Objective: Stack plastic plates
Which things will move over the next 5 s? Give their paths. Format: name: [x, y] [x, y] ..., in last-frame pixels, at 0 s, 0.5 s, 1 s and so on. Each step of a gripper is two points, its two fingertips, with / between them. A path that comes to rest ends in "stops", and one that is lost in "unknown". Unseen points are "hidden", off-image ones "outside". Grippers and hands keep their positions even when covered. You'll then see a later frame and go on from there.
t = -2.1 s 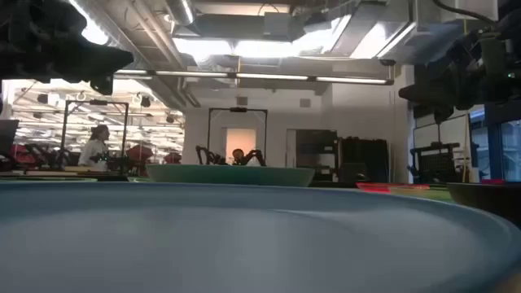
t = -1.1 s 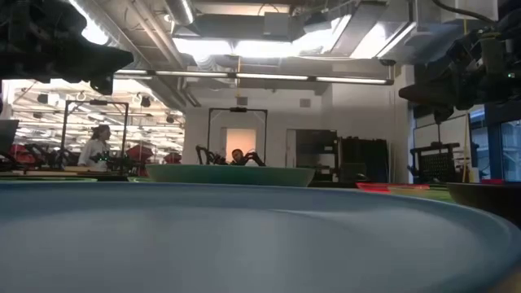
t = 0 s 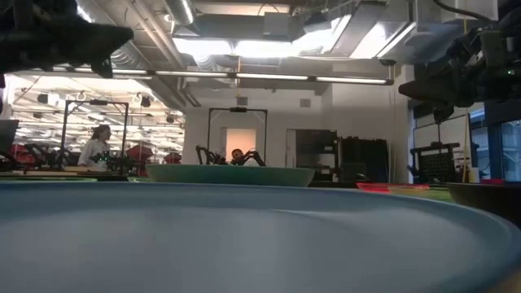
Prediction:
deep teal plate: [230, 177] [230, 177] [230, 177] [230, 177] [230, 177] [230, 177] [230, 177] [231, 176] [236, 137] [248, 42] [237, 89]
robot's left gripper: [131, 28]/[131, 28] [149, 60]/[149, 60] [179, 77]/[179, 77] [194, 83]/[197, 79] [184, 126]/[198, 120] [174, 170]/[187, 167] [177, 178]/[185, 177] [184, 174]/[185, 174] [198, 149]/[199, 148] [216, 75]/[216, 74] [176, 106]/[176, 105]
robot's right gripper: [401, 95]/[401, 95] [398, 84]/[398, 84] [391, 68]/[391, 68] [396, 52]/[396, 52] [396, 51]/[396, 51] [396, 51]/[396, 51] [397, 52]/[397, 52] [397, 53]/[397, 53] [397, 53]/[397, 53] [397, 43]/[397, 44] [400, 35]/[400, 36]

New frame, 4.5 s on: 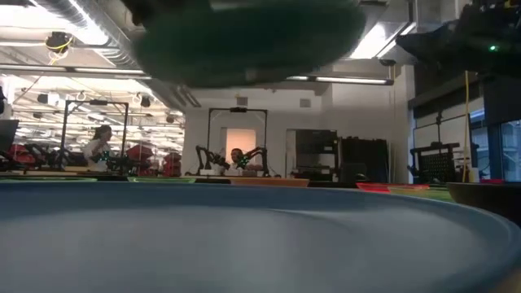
blue plate: [244, 239] [244, 239] [244, 239] [244, 239] [244, 239] [244, 239] [234, 242] [249, 231] [284, 209] [289, 200] [288, 198]
deep teal plate: [248, 42] [237, 89] [226, 136] [226, 142] [226, 142] [224, 144] [218, 160] [244, 171] [290, 174] [296, 175] [294, 175]
robot's left gripper: [216, 75]/[216, 74] [176, 106]/[176, 105] [160, 157]/[161, 155] [78, 47]/[67, 14] outside outside outside [50, 241]/[46, 242] [239, 191]/[239, 191] [277, 192]/[278, 193] [278, 180]/[279, 181]

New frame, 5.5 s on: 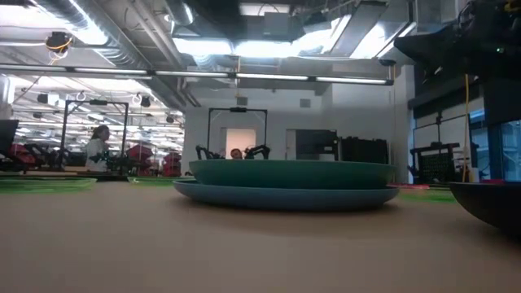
robot's left gripper: [243, 36]/[243, 36] outside outside [199, 43]/[208, 34] [334, 61]/[356, 35] [385, 136]/[438, 100] [434, 189]/[510, 144] [437, 203]/[510, 166] [454, 201]/[505, 178] [446, 190]/[489, 169] [451, 221]/[494, 203]

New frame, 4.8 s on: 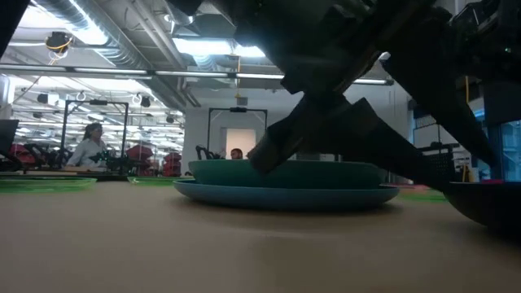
black plate: [496, 207] [492, 213] [494, 210] [476, 135] [413, 56] [316, 69] [284, 131] [275, 149] [285, 159] hidden hidden
robot's left gripper: [453, 183]/[494, 161] [470, 225]/[516, 208] [490, 215]/[496, 213] [472, 147]/[474, 146] [327, 55]/[328, 54] [268, 54]/[268, 54] [265, 115]/[265, 115] [255, 143]/[255, 143] [264, 138]/[266, 136] [253, 142]/[254, 143] [245, 173]/[243, 175]
robot's right gripper: [400, 47]/[399, 47] [400, 47]/[399, 47] [400, 47]/[399, 47] [399, 47]/[399, 48] [398, 49]/[397, 49] [390, 62]/[390, 62] [389, 58]/[389, 58] [384, 74]/[384, 74] stops

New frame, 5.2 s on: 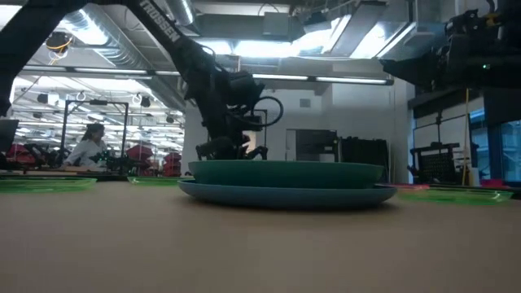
orange plate: hidden hidden hidden [265, 144] [282, 129] [291, 121] [287, 136] [286, 152] hidden hidden hidden
robot's left gripper: [246, 179]/[243, 182] [244, 186]/[243, 188] [248, 179]/[248, 179] [262, 140]/[262, 140] [278, 116]/[278, 116] [281, 99]/[281, 98] [278, 130]/[278, 130] [279, 130]/[278, 128] [261, 78]/[259, 68] [155, 80]/[153, 70] [109, 97]/[105, 95]

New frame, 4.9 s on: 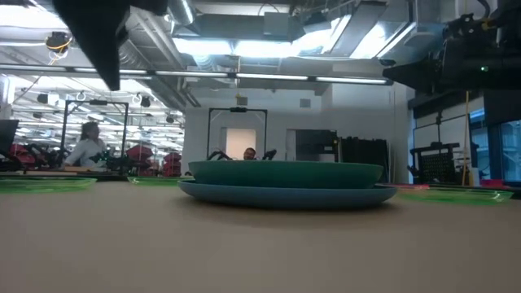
translucent green plate: [44, 185] [44, 185] [44, 185] [44, 185] [55, 181] [120, 154] [229, 116] [287, 121] [317, 132] [312, 145] hidden
robot's left gripper: [117, 91]/[115, 88] [66, 128]/[58, 129] [56, 163]/[50, 168] [31, 190]/[26, 196] [32, 193]/[32, 193] [119, 132]/[118, 132] [222, 95]/[222, 95] [277, 100]/[277, 100] [313, 133]/[313, 133] [309, 139]/[309, 139] [266, 163]/[266, 164]
robot's right gripper: [383, 78]/[383, 78] [383, 81]/[383, 81] [383, 78]/[383, 78] [383, 79]/[383, 79] [383, 79]/[383, 79] [383, 78]/[383, 78] [385, 68]/[385, 68] [385, 67]/[385, 67] [385, 67]/[385, 67] [383, 79]/[383, 79] [384, 77]/[384, 77]

